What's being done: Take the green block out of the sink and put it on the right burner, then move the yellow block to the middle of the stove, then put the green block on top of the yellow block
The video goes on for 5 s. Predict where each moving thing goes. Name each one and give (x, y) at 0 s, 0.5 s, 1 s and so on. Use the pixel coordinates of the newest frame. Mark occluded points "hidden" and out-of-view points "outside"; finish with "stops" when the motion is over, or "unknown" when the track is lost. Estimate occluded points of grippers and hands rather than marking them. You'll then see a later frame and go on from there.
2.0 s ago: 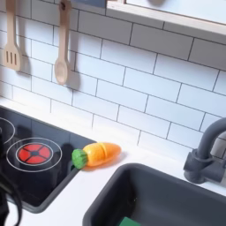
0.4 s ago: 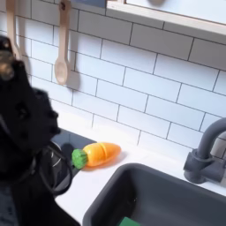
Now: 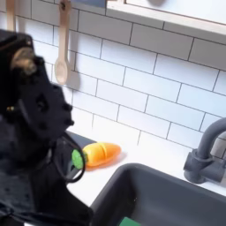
gripper: outside outside outside outside outside outside outside (99, 222) (100, 218) outside (104, 224)

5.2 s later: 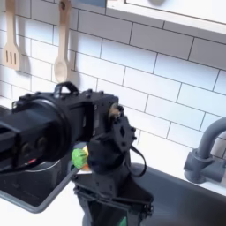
green block: (129, 223) (129, 223) (129, 223) (129, 223) (129, 223) (129, 223) (129, 223) (129, 223) (129, 223) (125, 224) (121, 224)
gripper: (112, 217) (123, 218) outside (119, 223) (119, 222) (119, 222) (120, 221) (119, 224) outside stops

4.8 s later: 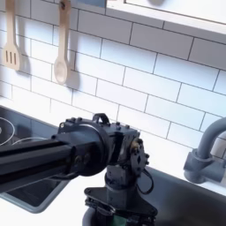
green block: (121, 224) (121, 224) (123, 224) hidden (134, 224) (134, 221) (125, 213) (109, 198) (99, 192) (87, 188) (74, 180)
gripper: (119, 224) outside outside outside outside (138, 216) (128, 204) (111, 185) (100, 181) (90, 178) (73, 169)

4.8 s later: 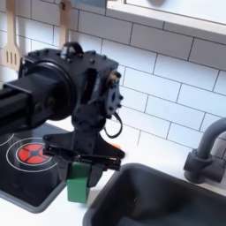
green block: (78, 183) (66, 176) (54, 170) (42, 163) (39, 163) (39, 165) stops
gripper: (80, 172) (64, 160) (54, 150) (42, 149) (40, 154) (39, 156) (40, 158) (36, 167) (37, 165) (38, 157) (41, 149)

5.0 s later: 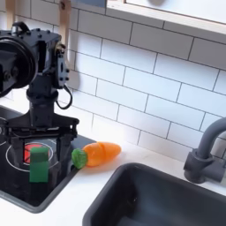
gripper: (41, 149) (47, 156) (49, 182) (49, 185) (49, 185) (49, 185) (49, 185) (49, 185) (39, 164) (22, 150) (11, 142)

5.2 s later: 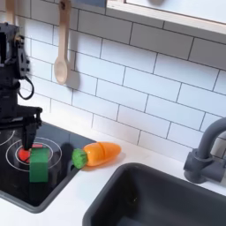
gripper: (9, 140) (9, 137) (12, 145) (14, 156) (41, 164) (49, 157) (46, 157) (46, 157) (46, 157) (36, 144) (24, 129)

